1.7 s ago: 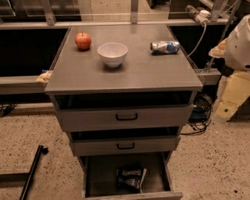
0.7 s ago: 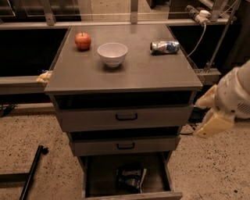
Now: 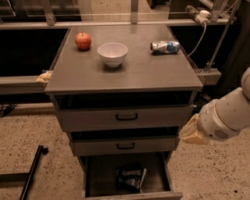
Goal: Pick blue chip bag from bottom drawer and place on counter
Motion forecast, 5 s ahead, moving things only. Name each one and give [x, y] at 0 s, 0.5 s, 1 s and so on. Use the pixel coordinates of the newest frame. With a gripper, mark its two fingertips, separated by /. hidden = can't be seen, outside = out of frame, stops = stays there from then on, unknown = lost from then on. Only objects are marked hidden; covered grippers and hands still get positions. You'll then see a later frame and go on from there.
robot gripper with yellow fingers: [179, 135]/[180, 139] [180, 141]/[181, 146] [172, 153]/[173, 157] [161, 166]/[161, 170] [154, 172]/[154, 175] [148, 174]/[149, 177] [143, 176]/[144, 179] [135, 175]/[135, 179] [135, 175]/[135, 179] [134, 174]/[134, 180] [134, 169]/[132, 184]

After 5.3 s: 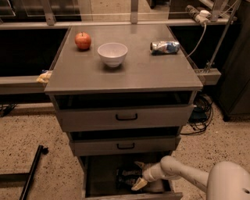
blue chip bag: [130, 178] [130, 178] [129, 177] [131, 177] [136, 180] [139, 179] [141, 175] [140, 173] [143, 169] [147, 165] [150, 162]
robot gripper with yellow fingers: [135, 162]/[132, 189] [132, 162]/[131, 188] [130, 166]/[129, 184] [134, 170]/[132, 184] [139, 175]/[137, 185] [143, 173]/[141, 184] [145, 168]/[143, 179] [144, 168]/[143, 179] [147, 163]/[148, 176] [152, 158]/[154, 173] [154, 155]/[156, 170]

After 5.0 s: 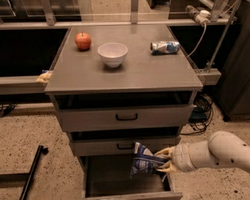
blue chip bag: [150, 162] [149, 155] [154, 137] [158, 123] [158, 120] [159, 102] [157, 84] [154, 72] [154, 68] stops
robot gripper with yellow fingers: [154, 155]/[156, 170] [154, 146]/[156, 162] [158, 126]/[162, 144] [163, 110]/[168, 129] [162, 107]/[167, 126] [162, 89]/[166, 107] [160, 71]/[164, 86] [159, 58]/[161, 73] [158, 53]/[160, 70] [157, 52]/[160, 72] [156, 51]/[160, 73]

